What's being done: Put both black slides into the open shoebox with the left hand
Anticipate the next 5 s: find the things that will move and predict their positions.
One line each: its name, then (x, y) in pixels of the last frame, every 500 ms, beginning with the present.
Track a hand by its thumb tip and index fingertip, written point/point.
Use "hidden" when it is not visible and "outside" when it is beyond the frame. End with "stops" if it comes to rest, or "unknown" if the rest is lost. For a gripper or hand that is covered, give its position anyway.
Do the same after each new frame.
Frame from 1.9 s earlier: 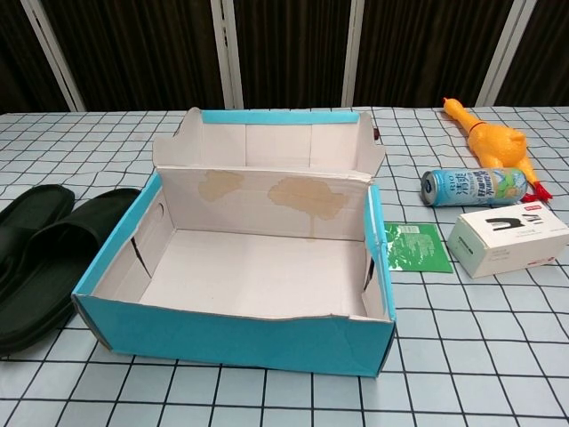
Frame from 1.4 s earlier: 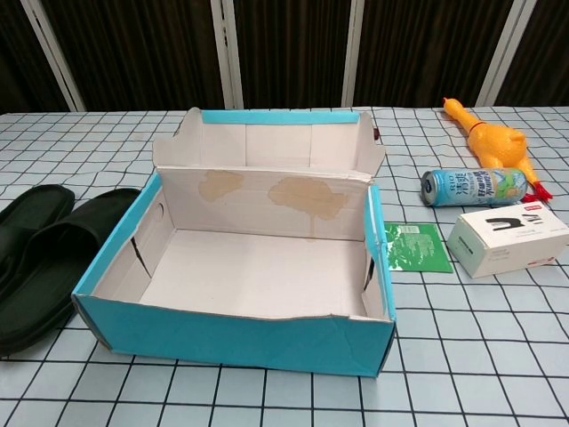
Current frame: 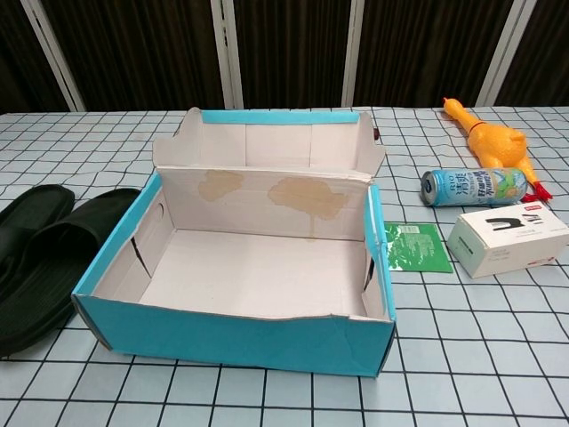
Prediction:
black slide sandal: (18, 240) (18, 240) (18, 240) (18, 240) (16, 241) (14, 239) (11, 214) (11, 169) (41, 90) (94, 74) (173, 97)
silver robot hand: outside outside outside outside outside outside outside outside outside (31, 58)/(133, 49) (90, 76)/(187, 76)

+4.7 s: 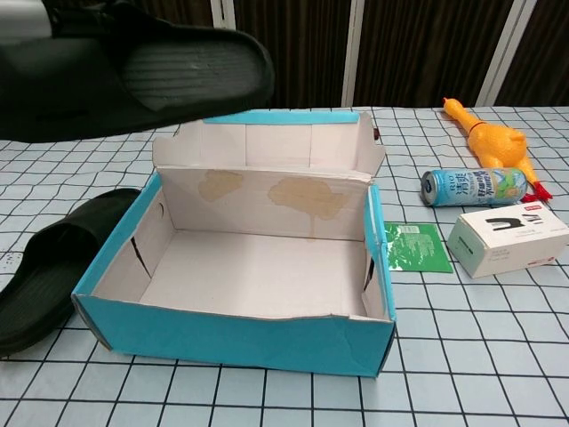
black slide sandal: (120, 85) (209, 105) (226, 138) (223, 162) (238, 174) (260, 182) (265, 182) (253, 193) (247, 204) (236, 200) (241, 193)
turquoise shoebox: (249, 254) (249, 254) (249, 254) (249, 254) (249, 254) (252, 253) (261, 253) (266, 253) (261, 251) (254, 243) (254, 240)
silver robot hand: (31, 58)/(133, 49) (129, 89)/(222, 93) (166, 113)/(238, 146) (176, 121)/(238, 189) (193, 130)/(254, 203) (211, 136)/(273, 214) (218, 138)/(280, 218) (199, 166)/(269, 238) (183, 192)/(251, 257) (177, 197)/(248, 245) (181, 185)/(260, 227)

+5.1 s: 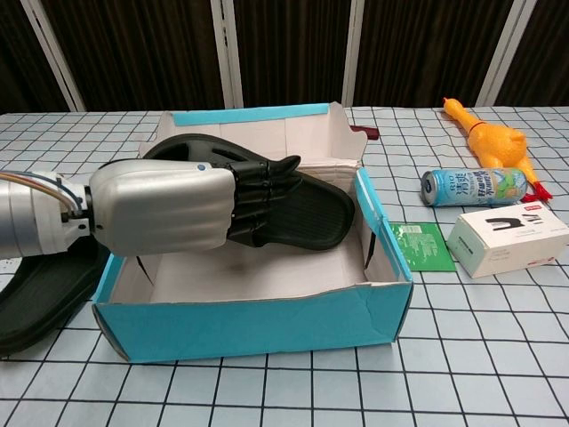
black slide sandal: (243, 191) (243, 191) (243, 191) (243, 191) (243, 191) (243, 191) (241, 196) (249, 218) (252, 223) stops
silver robot hand: (182, 182)/(263, 224) (196, 171)/(289, 167) (165, 125)/(236, 90) (202, 139)/(238, 109) (195, 150)/(223, 120) (224, 158)/(248, 131) (221, 173)/(231, 163) (206, 205)/(219, 191) (180, 222)/(206, 203) (180, 157)/(210, 126) (3, 180)/(71, 87)

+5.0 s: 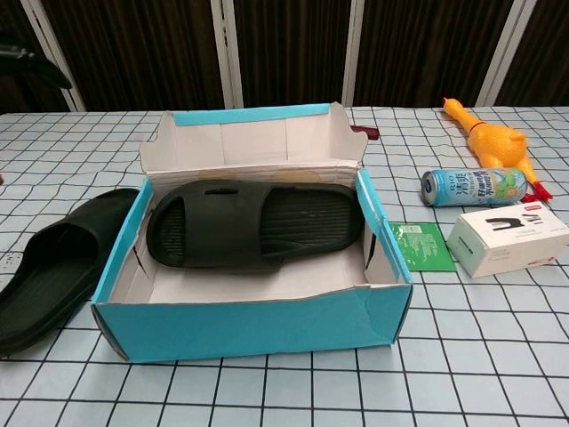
black slide sandal: (60, 267) (60, 267) (60, 267) (60, 267) (60, 267) (60, 267) (62, 265) (63, 266) (61, 256) (56, 194) (55, 67)
silver robot hand: (3, 180)/(71, 87) (0, 219)/(59, 160) (32, 230)/(75, 169) (45, 240)/(96, 179) (56, 214)/(116, 167) (68, 232)/(126, 190) (73, 228)/(127, 190) (81, 234)/(132, 195) (77, 222)/(126, 185) (55, 166)/(114, 126) (25, 46)/(102, 0)

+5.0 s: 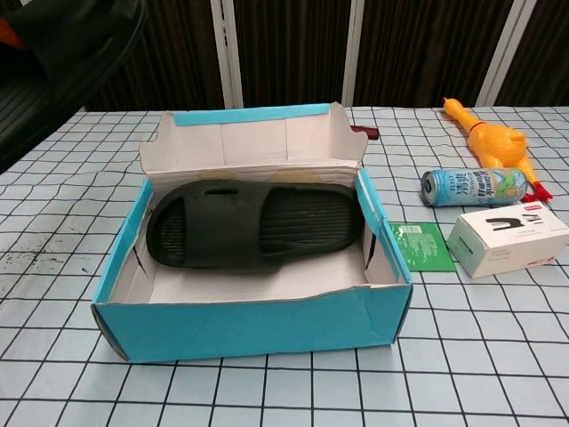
black slide sandal: (252, 223) (252, 223) (252, 223) (252, 223) (252, 223) (252, 223) (252, 223) (253, 223) (251, 224) (243, 226) (234, 228)
black slide sandal: (55, 67) (124, 43) (191, 136) (233, 167) (266, 189) (268, 208) (267, 222) (263, 232) (251, 248) (237, 251) (232, 253)
turquoise shoebox: (254, 241) (254, 241) (254, 241) (254, 241) (254, 241) (254, 241) (255, 242) (255, 244) (250, 247) (241, 250) (236, 249)
silver robot hand: (25, 46)/(102, 0) (100, 9)/(213, 0) (169, 132)/(302, 110) (231, 165)/(342, 180) (264, 186)/(373, 206) (271, 207)/(376, 233) (271, 226)/(373, 257) (268, 242)/(367, 278) (255, 261)/(354, 299) (244, 259)/(348, 292) (243, 247)/(363, 263)

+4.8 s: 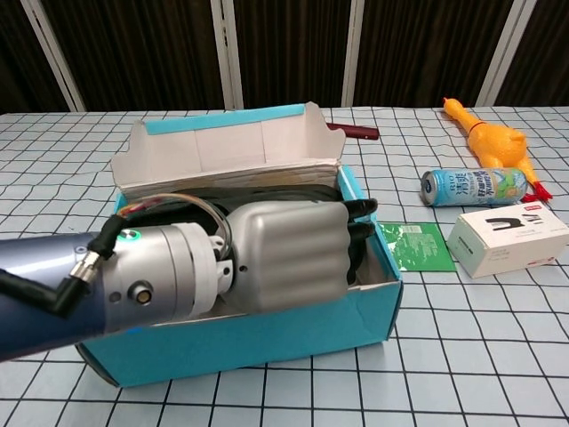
black slide sandal: (233, 252) (229, 255) (229, 262) (229, 265) (229, 265) (230, 267) (232, 273) stops
silver robot hand: (244, 249)/(353, 274) (240, 245)/(377, 247) (217, 227)/(355, 197) (198, 217)/(275, 174) (185, 205)/(199, 171) (188, 220)/(191, 193) (196, 251)/(202, 229) (196, 250)/(208, 226) (105, 181)/(141, 136) outside outside

